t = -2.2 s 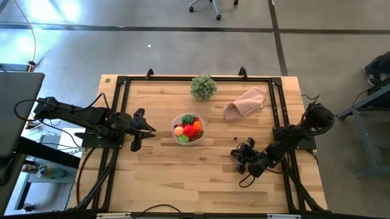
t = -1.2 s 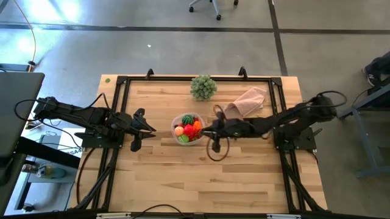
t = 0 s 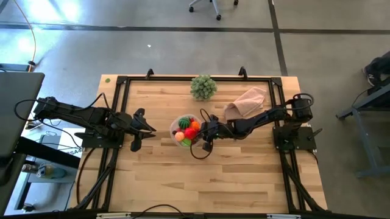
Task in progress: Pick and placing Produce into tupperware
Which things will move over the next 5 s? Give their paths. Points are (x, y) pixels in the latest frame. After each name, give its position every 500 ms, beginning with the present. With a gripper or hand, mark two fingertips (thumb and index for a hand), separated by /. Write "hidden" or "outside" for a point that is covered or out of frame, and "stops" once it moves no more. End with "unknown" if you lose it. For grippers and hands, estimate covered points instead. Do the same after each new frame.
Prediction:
robot's right gripper: (198, 135)/(199, 133) (197, 136)/(198, 132) (215, 129)/(217, 125) (240, 142)/(241, 138) (243, 143)/(244, 140) (243, 141)/(245, 136) (239, 141)/(241, 136) (236, 141)/(238, 137) (234, 142)/(236, 137) stops

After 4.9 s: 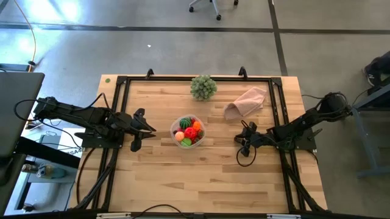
small dark berry: (235, 139) (235, 139) (231, 139) (210, 133) (197, 135) stops
hand on the right: outside outside outside outside outside outside outside (360, 16)/(367, 16) (335, 49)/(340, 51) (347, 99)/(352, 104) outside
robot's right gripper: (234, 141)/(235, 139) (234, 141)/(235, 139) (230, 140)/(230, 138) (208, 132)/(209, 129) (195, 138)/(195, 136) (198, 134)/(198, 132) (198, 135)/(198, 131) (209, 128)/(209, 125) (234, 118)/(234, 118) (246, 112)/(246, 112) (259, 110)/(259, 110)

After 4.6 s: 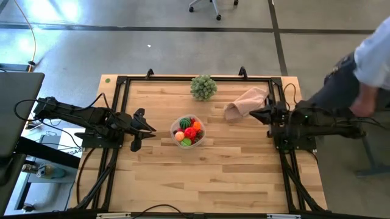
robot's left gripper: (156, 131)/(156, 135) (156, 131)/(156, 135) (156, 131)/(156, 135) (156, 131)/(156, 135) (156, 131)/(156, 135) (156, 131)/(156, 135) (155, 132)/(155, 136) (156, 127)/(156, 131) (162, 123)/(162, 127) (154, 113)/(154, 117) (132, 109)/(131, 113)
robot's right gripper: (249, 112)/(249, 112) (260, 109)/(260, 109) (255, 112)/(255, 112) (249, 118)/(249, 118) (247, 119)/(247, 119) stops

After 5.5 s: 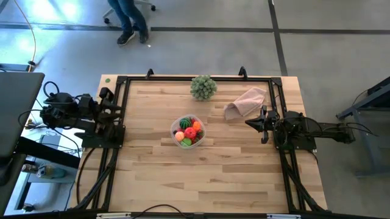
robot's left gripper: (125, 109)/(123, 113) (131, 115)/(130, 120) (145, 130)/(143, 134) (151, 135)/(149, 139) (153, 132)/(152, 136) stops

